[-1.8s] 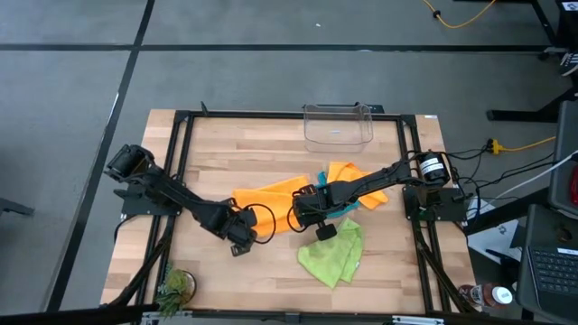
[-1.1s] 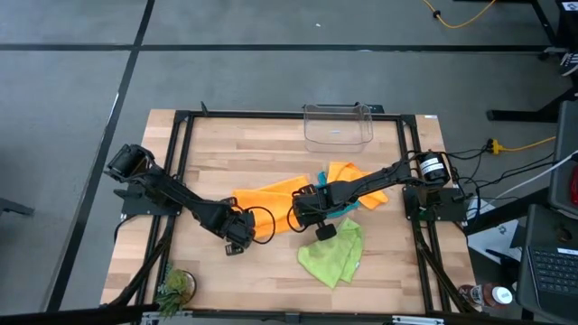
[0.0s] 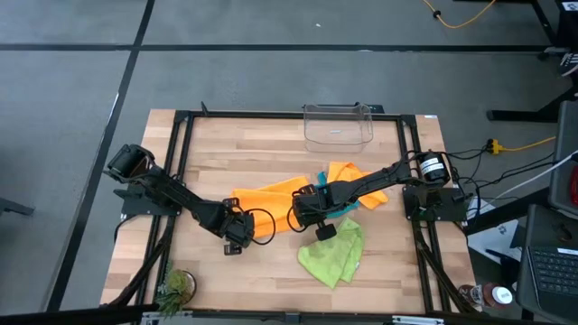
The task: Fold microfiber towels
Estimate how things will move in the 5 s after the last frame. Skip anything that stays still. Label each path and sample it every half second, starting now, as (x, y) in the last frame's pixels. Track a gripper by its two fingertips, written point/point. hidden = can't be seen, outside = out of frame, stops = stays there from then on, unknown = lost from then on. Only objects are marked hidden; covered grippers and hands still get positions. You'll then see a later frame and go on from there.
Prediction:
large orange microfiber towel: (270, 207) (270, 207) (270, 207) (270, 207) (270, 207) (269, 208) (269, 209) (269, 209) (270, 209) (268, 211) (261, 215)
robot's left gripper: (241, 225)/(241, 231) (242, 227)/(243, 231) (240, 226)/(240, 231) (239, 228)/(239, 231) (240, 228)/(240, 228) (229, 223)/(229, 223) (235, 234)/(235, 234) (237, 234)/(238, 235) (234, 229)/(235, 236) (240, 209)/(242, 214) (222, 228)/(224, 233)
robot's right gripper: (308, 218)/(308, 218) (308, 218)/(308, 218) (309, 218)/(308, 218) (309, 218)/(308, 218) (308, 218)/(308, 218) (306, 214)/(306, 214) (309, 222)/(309, 222) (309, 223)/(309, 221) (316, 225)/(313, 218) (318, 192)/(317, 188) (328, 192)/(328, 188)

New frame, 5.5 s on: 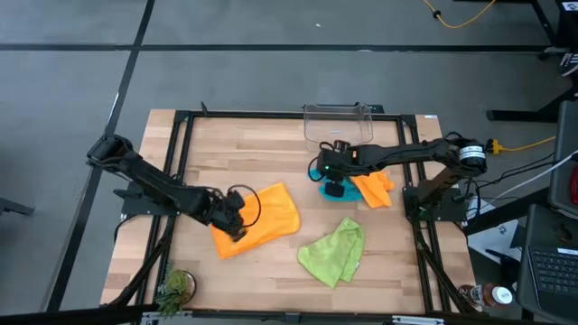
large orange microfiber towel: (255, 220) (255, 220) (255, 220) (253, 219) (247, 219) (236, 228) (225, 237) (221, 239) (222, 236) (223, 234) (230, 229)
robot's left gripper: (241, 213)/(244, 217) (270, 218)/(274, 221) (269, 212)/(270, 213) (268, 213)/(268, 213) (260, 219)/(260, 219) (266, 229)/(266, 229) (251, 250)/(251, 250) (230, 244)/(230, 244) (207, 238)/(207, 238) (213, 219)/(213, 219) (239, 202)/(239, 202)
robot's right gripper: (327, 171)/(328, 167) (323, 167)/(324, 163) (320, 166)/(322, 162) (319, 166)/(320, 161) (318, 165)/(320, 161) (316, 168)/(318, 164) stops

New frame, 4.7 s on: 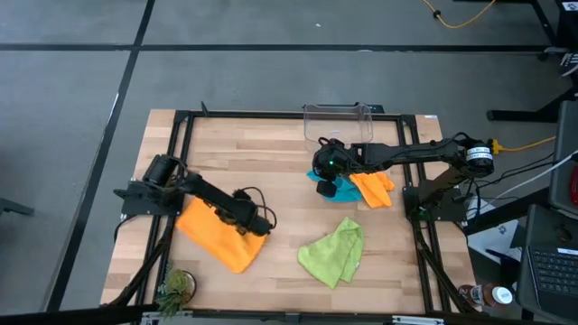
large orange microfiber towel: (223, 233) (234, 227) (246, 220) stops
robot's left gripper: (225, 210)/(225, 210) (247, 201)/(247, 201) (244, 198)/(244, 198) (215, 187)/(215, 187) (216, 196)/(217, 196) (213, 189)/(220, 191) (216, 188)/(222, 189) (219, 191)/(225, 192) (222, 191)/(227, 192) (224, 191)/(225, 191) (218, 189)/(218, 189)

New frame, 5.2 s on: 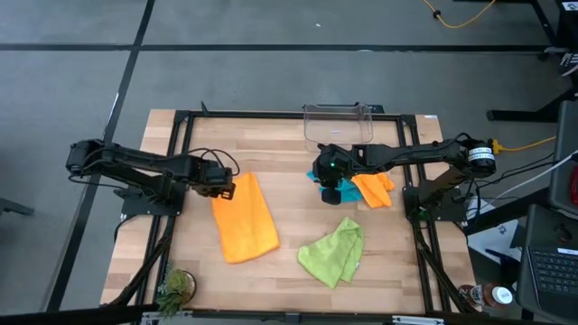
robot's left gripper: (216, 193)/(216, 193) (210, 192)/(215, 193) (238, 186)/(243, 189) (250, 196)/(255, 200) (254, 189)/(259, 193) (258, 213)/(262, 219) (243, 231)/(246, 236) (243, 230)/(247, 235) (240, 244)/(244, 249) (237, 223)/(241, 228) (234, 212)/(238, 217)
robot's right gripper: (315, 182)/(315, 178) (315, 182)/(315, 178) (314, 182)/(314, 178) (314, 182)/(314, 178) (314, 182)/(314, 178) (308, 182)/(308, 177) (272, 201)/(272, 196) (264, 213)/(264, 209) (268, 211)/(268, 207) (264, 218)/(263, 214) (256, 204)/(256, 200)

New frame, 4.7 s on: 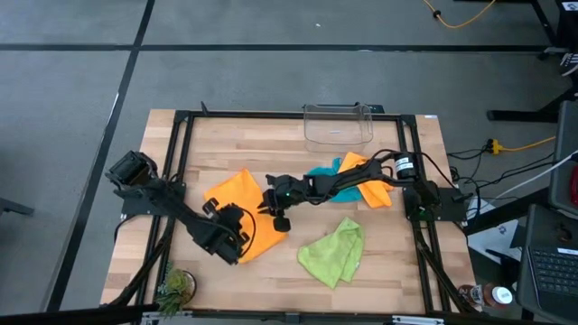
robot's left gripper: (234, 213)/(239, 218) (234, 211)/(239, 216) (233, 213)/(237, 218) (224, 210)/(228, 215) (227, 207)/(232, 212) (222, 210)/(226, 215) (223, 209)/(228, 214) (234, 213)/(238, 218) (240, 220)/(244, 224) (243, 229)/(247, 233) (246, 237)/(249, 243)
robot's right gripper: (258, 212)/(258, 208) (257, 204)/(257, 200) (254, 207)/(254, 203) (257, 204)/(257, 200) (252, 192)/(252, 187) (256, 192)/(256, 188) (258, 191)/(258, 187) (269, 201)/(268, 198) (304, 194)/(304, 190) (332, 199)/(330, 194) (328, 201)/(326, 195)

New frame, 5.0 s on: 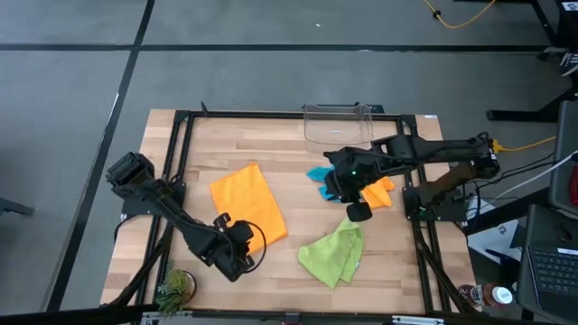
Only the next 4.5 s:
large orange microfiber towel: (247, 210) (247, 210) (247, 210) (247, 210) (247, 210) (250, 212) (254, 217) (260, 227) (259, 221) (258, 217)
robot's left gripper: (246, 237)/(249, 243) (241, 244)/(245, 256) (239, 251)/(243, 263) (243, 253)/(247, 265) (244, 252)/(247, 264) (244, 250)/(247, 258) (248, 258)/(248, 258) (256, 272)/(256, 272) (244, 239)/(244, 239) (240, 222)/(240, 222)
robot's right gripper: (328, 201)/(326, 195) (303, 215)/(299, 199) (289, 238)/(284, 222) (284, 247)/(278, 233) (286, 244)/(281, 229) (286, 243)/(283, 234) (287, 245)/(287, 245) (292, 255)/(292, 255) (276, 224)/(276, 224) (270, 205)/(270, 205)

